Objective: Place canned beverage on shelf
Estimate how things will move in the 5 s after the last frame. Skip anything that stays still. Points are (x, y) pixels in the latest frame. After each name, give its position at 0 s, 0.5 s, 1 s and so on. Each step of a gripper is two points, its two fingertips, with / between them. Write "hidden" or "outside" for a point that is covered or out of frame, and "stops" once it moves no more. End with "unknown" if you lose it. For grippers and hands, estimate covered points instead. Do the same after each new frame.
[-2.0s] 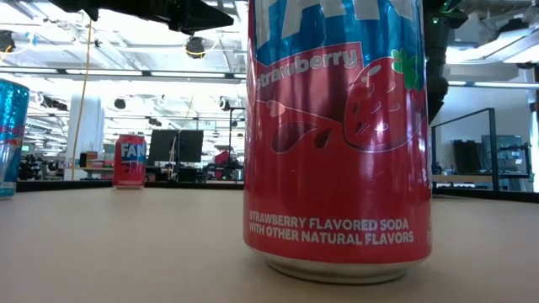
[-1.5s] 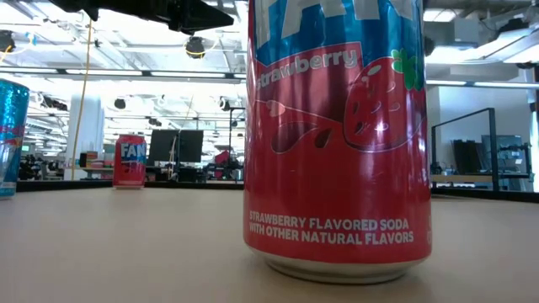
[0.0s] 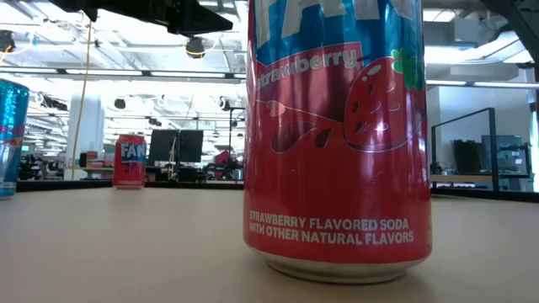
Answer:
robot's left gripper: (233, 25)/(233, 25) (233, 26)/(233, 26) (234, 16)/(234, 16) (234, 17)/(234, 17) (234, 17)/(234, 17) (234, 19)/(234, 19) (230, 41)/(230, 41) (222, 65)/(222, 65) (208, 93)/(208, 93) (198, 110)/(198, 110) (190, 121)/(190, 121)
robot's right gripper: (334, 128)/(324, 130) (367, 111)/(359, 122) (343, 120)/(332, 125) (329, 146)/(329, 146) (321, 143)/(321, 143) (351, 135)/(351, 136) (350, 114)/(350, 114) (349, 121)/(348, 121) stops

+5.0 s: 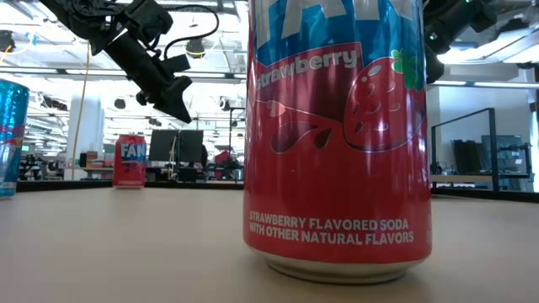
robot's left gripper: (190, 121)/(190, 121) (189, 122)/(189, 122) (192, 121)/(192, 121) (198, 101)/(198, 101) (160, 81)/(162, 81) (146, 107)/(158, 108) (138, 129)/(152, 132) (141, 133)/(152, 136) (142, 134)/(155, 136) (138, 132)/(154, 137) (134, 133)/(152, 137)

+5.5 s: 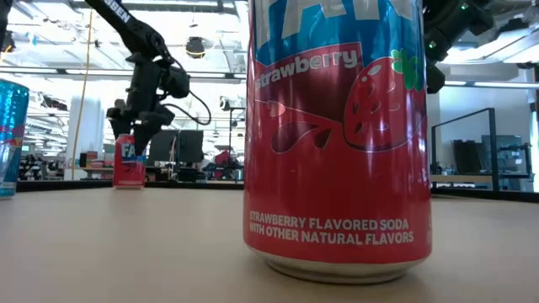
red strawberry Fanta can: (130, 162) (131, 162) (131, 161) (164, 151) (265, 64) hidden hidden hidden (284, 52) stops
robot's left gripper: (122, 152)/(137, 157) (124, 156)/(141, 160) (125, 155)/(138, 159) (159, 148)/(169, 141) (259, 68)/(265, 45) (327, 59)/(337, 39) (330, 71)/(340, 56) (277, 36)/(280, 18) (267, 50)/(264, 36) stops
robot's right gripper: (353, 131)/(352, 130) (353, 131)/(352, 130) (353, 131)/(353, 130) (374, 137)/(373, 136) (397, 148)/(396, 147) (408, 138)/(407, 138) (410, 148)/(409, 147) (377, 109)/(377, 109) (341, 63)/(339, 65) (315, 60)/(314, 62) (313, 50)/(311, 54)

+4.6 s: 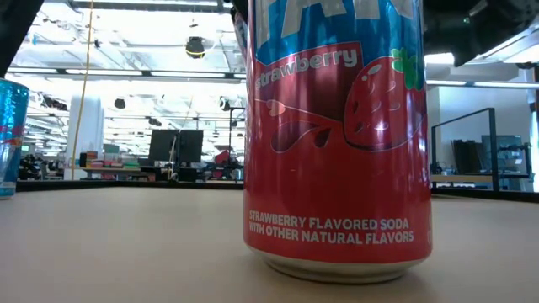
red strawberry Fanta can: (282, 56) (282, 56) (280, 59) (278, 63) stops
robot's left gripper: (264, 52)/(261, 38) (264, 52)/(261, 37) (263, 51)/(261, 36) (262, 51)/(258, 37) (259, 64)/(254, 52) (265, 62)/(262, 50) (265, 62)/(262, 50) (269, 61)/(266, 49) (262, 64)/(258, 52) stops
robot's right gripper: (313, 60)/(312, 62) (314, 49)/(311, 55) (293, 52)/(288, 66) (290, 49)/(286, 67) (289, 60)/(288, 78) (283, 62)/(285, 79) (282, 59)/(283, 78) (263, 75)/(264, 91) (254, 82)/(256, 95) (253, 76)/(257, 87) (253, 73)/(255, 84)

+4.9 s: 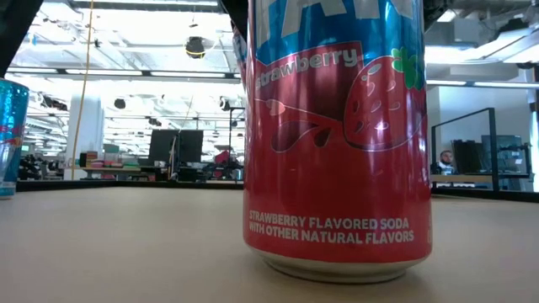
red strawberry Fanta can: (279, 66) (279, 66) (279, 66) (280, 66) (280, 66) (281, 66) (279, 67) (267, 69) hidden hidden hidden
robot's left gripper: (263, 64)/(260, 53) (263, 64)/(260, 52) (263, 64)/(260, 52) (264, 63)/(261, 52) (264, 63)/(261, 52) (265, 63)/(262, 52) (263, 64)/(260, 52) (249, 73)/(248, 62) (293, 93)/(294, 78) (306, 124)/(309, 112) (302, 125)/(305, 113)
robot's right gripper: (253, 73)/(255, 85) (253, 72)/(255, 84) (253, 73)/(255, 85) (253, 73)/(255, 85) (254, 75)/(256, 88) (254, 77)/(257, 91) (258, 86)/(260, 98) (315, 113)/(309, 123) (400, 107)/(394, 117) (415, 108)/(415, 117) (412, 104)/(412, 114)

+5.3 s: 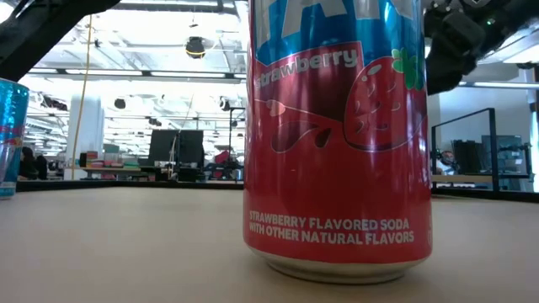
robot's left gripper: (277, 112)/(277, 103) (247, 112)/(242, 105) (207, 73)/(200, 61) (187, 30)/(176, 12) (157, 57)/(164, 48) (145, 84)/(159, 82) (141, 91)/(156, 88) (137, 90)/(154, 88) (141, 87)/(157, 84) (137, 91)/(154, 90) (137, 92)/(153, 90)
robot's right gripper: (404, 97)/(405, 109) (368, 85)/(364, 99) (363, 77)/(356, 91) (313, 73)/(315, 88) (284, 98)/(291, 110) (266, 133)/(278, 140) (272, 137)/(282, 142) (344, 98)/(341, 103) (375, 90)/(371, 95) (361, 122)/(364, 125) (361, 139)/(366, 140)

